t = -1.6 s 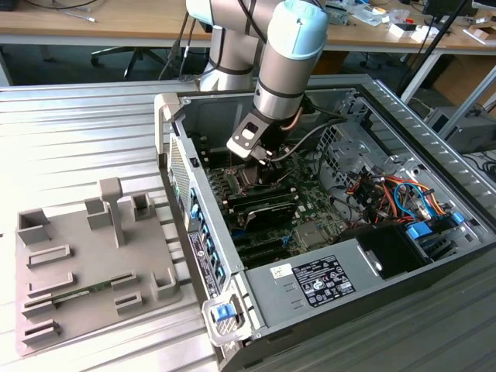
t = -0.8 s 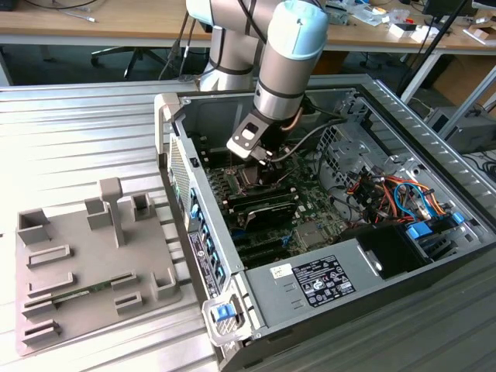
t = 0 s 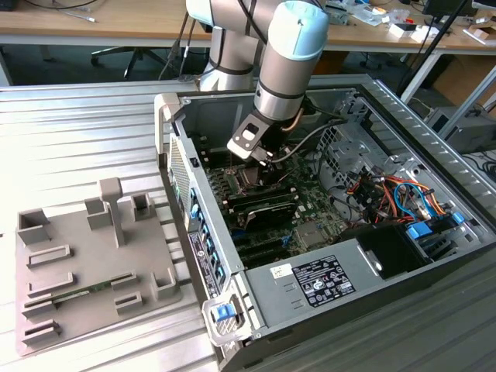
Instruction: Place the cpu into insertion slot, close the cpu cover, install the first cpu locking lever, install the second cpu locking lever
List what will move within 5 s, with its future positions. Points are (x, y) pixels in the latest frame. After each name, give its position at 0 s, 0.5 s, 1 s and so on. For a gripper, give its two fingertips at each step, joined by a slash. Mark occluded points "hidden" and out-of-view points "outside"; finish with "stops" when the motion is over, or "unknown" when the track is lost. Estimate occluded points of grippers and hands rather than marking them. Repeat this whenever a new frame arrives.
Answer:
gripper: (263, 183)/(253, 165) (263, 182)/(253, 164) (264, 181)/(254, 162) (265, 178)/(254, 160) (265, 176)/(255, 158) (263, 171)/(259, 164) (261, 170)/(261, 169) (260, 171)/(260, 171) (260, 172)/(260, 172) (262, 166)/(262, 166) (265, 162)/(265, 162)

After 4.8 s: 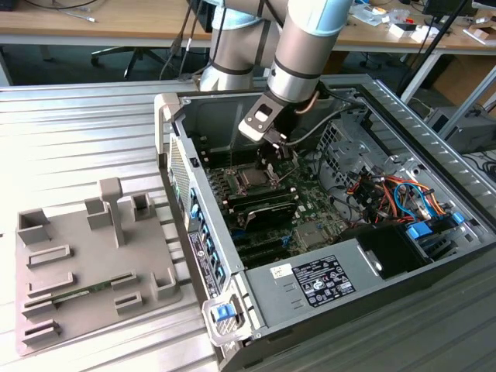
gripper: (263, 164)/(263, 164) (267, 160)/(267, 160) (270, 154)/(270, 154) (272, 151)/(272, 150) (272, 151)/(272, 150) (272, 151)/(272, 150) (276, 149)/(276, 149) (279, 147)/(279, 147) stops

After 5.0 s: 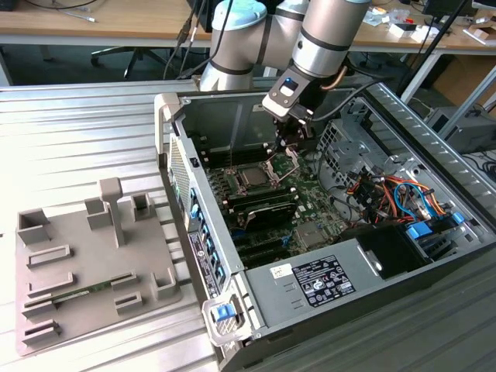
gripper: (281, 147)/(281, 147) (282, 147)/(282, 146) (286, 146)/(286, 146) (290, 145)/(290, 145) (293, 145)/(293, 145) (301, 143)/(301, 143) (306, 148)/(305, 147) (305, 149)/(305, 149) (302, 150)/(302, 150) (298, 151)/(298, 151) (297, 151)/(297, 151)

